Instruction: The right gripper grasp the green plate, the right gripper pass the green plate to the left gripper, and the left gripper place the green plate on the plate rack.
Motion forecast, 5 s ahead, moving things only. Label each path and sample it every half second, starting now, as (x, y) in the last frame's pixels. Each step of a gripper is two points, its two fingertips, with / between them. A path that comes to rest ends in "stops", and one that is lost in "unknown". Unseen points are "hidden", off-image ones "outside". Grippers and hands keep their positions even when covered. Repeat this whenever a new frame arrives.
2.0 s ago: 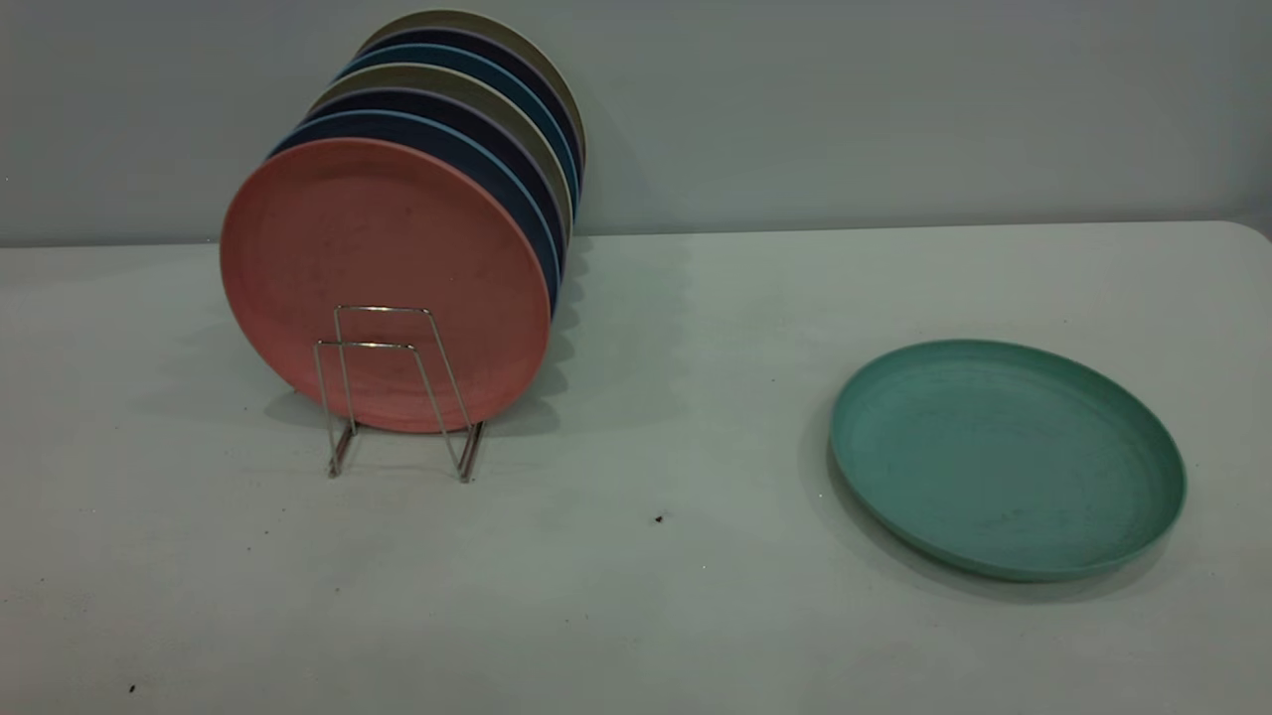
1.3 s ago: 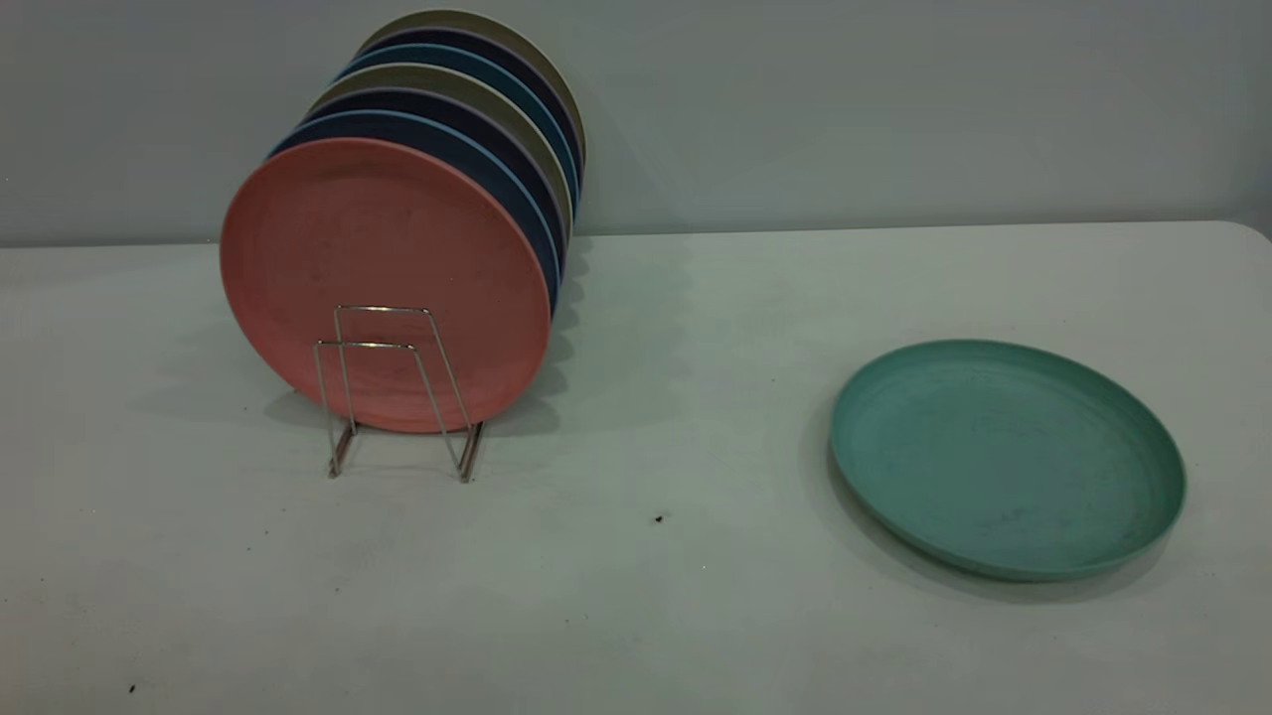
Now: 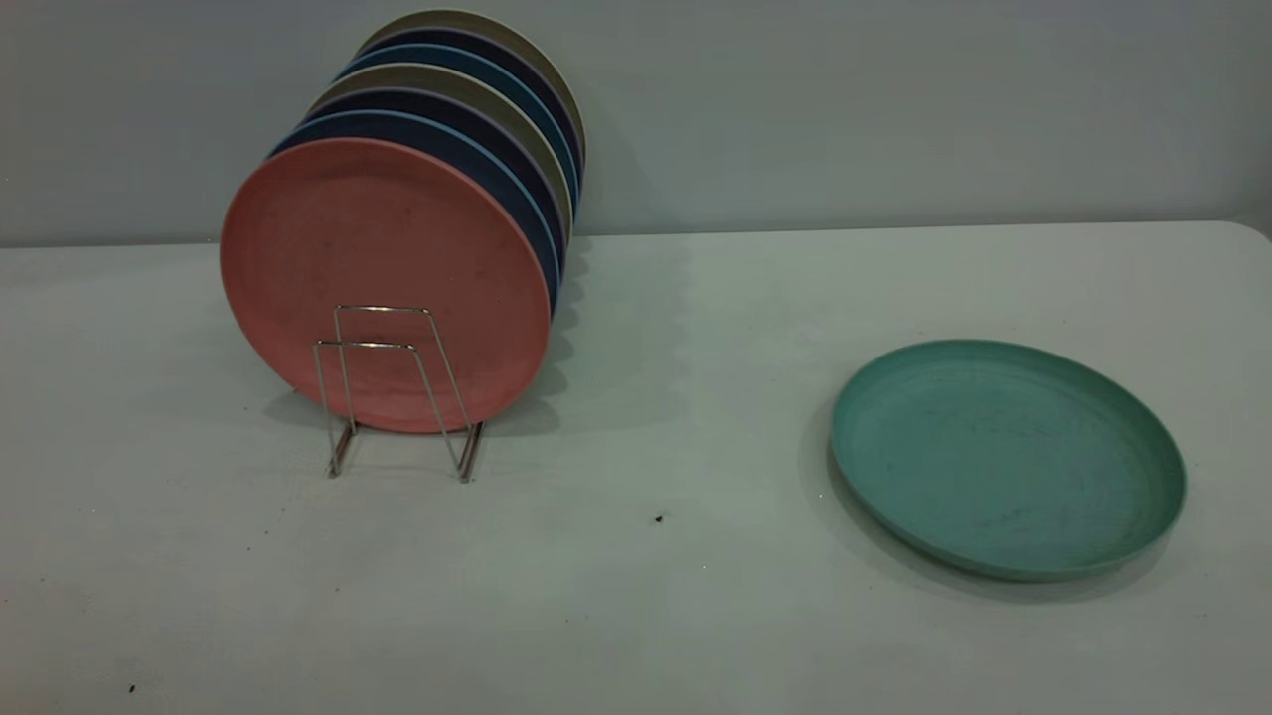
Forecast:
green plate: (1008, 459) (1008, 459) (1008, 459) (1008, 459) (1008, 459) (1008, 459) (1008, 459) (1008, 459) (978, 458) (982, 461) (900, 453)
robot's left gripper: outside outside outside outside outside outside outside outside outside outside/(74, 225) (262, 291)/(323, 254)
robot's right gripper: outside outside outside outside (1147, 273)/(1219, 294) (1211, 335)/outside (1188, 410)/(1245, 442) (1146, 465)/(1197, 502) (1091, 486)/(1106, 495) (1149, 445)/(1151, 445) (1056, 415)/(1058, 415)

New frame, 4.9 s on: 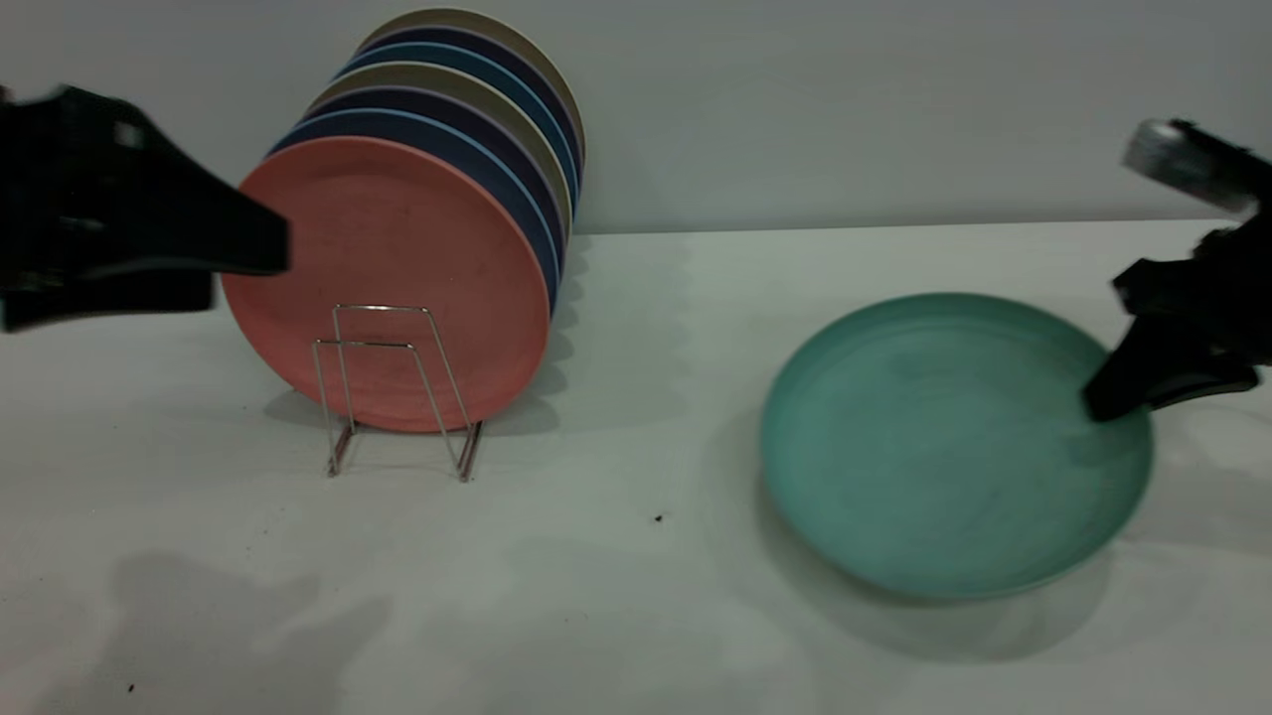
green plate: (956, 445) (724, 475) (499, 437) (428, 412) (312, 377) (244, 147) (262, 123) (277, 145) (295, 184) (314, 224) (332, 264)
robot's left gripper: (216, 282)/(283, 247) (312, 350)/(369, 313) (313, 352)/(370, 315) (350, 325)/(361, 316) (310, 253)/(318, 258) outside/(262, 12) outside/(305, 1) (324, 19)/(322, 35) (360, 52)/(357, 69) (356, 126)/(352, 142) (391, 165)/(387, 181)
robot's right gripper: (1099, 407)/(1100, 408) (874, 423)/(875, 423) (691, 397)/(692, 398) (599, 352)/(617, 363) (770, 291)/(812, 346) (882, 298)/(913, 340) (896, 330)/(928, 365) stops

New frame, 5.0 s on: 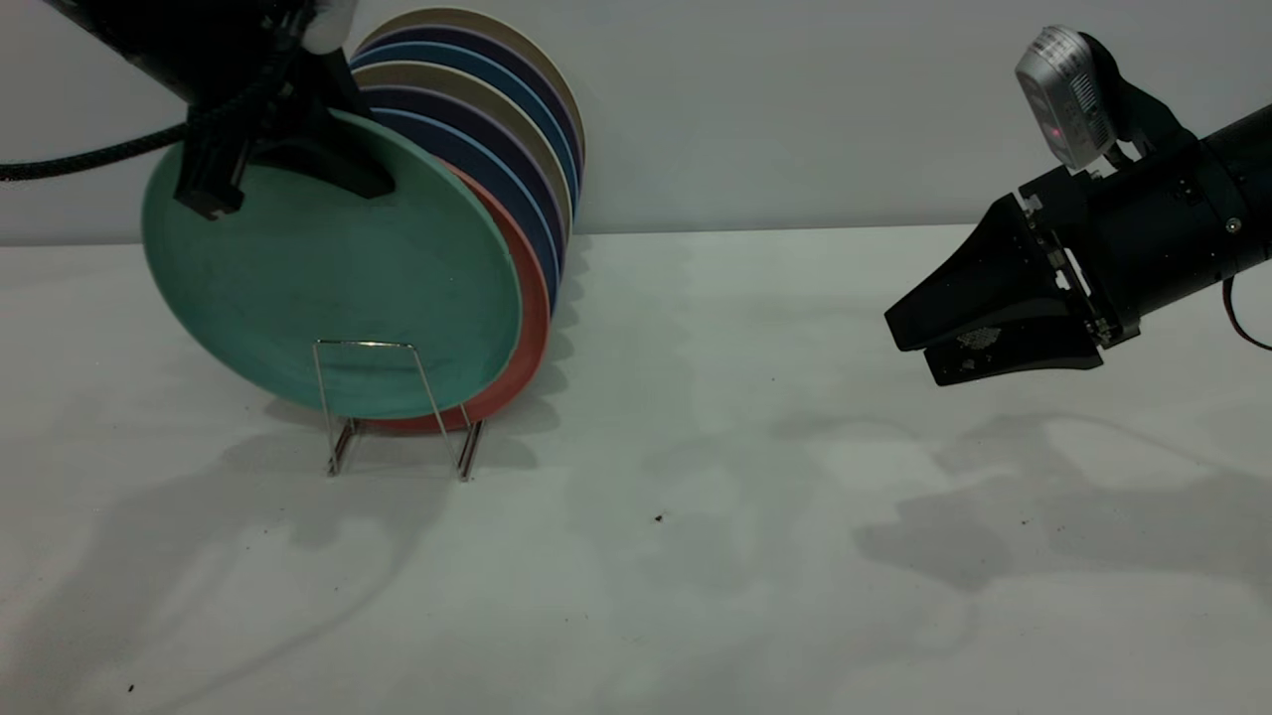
green plate: (332, 264) (362, 318) stops
robot's left gripper: (391, 165)/(387, 181) (400, 146)/(388, 189) (395, 97)/(377, 155) (214, 8)/(268, 19) outside outside outside outside outside outside outside
robot's right gripper: (898, 335)/(931, 369) (898, 335)/(931, 369) (899, 336)/(932, 369) (922, 347)/(961, 377) (1148, 267)/(1228, 242) outside outside outside outside outside outside

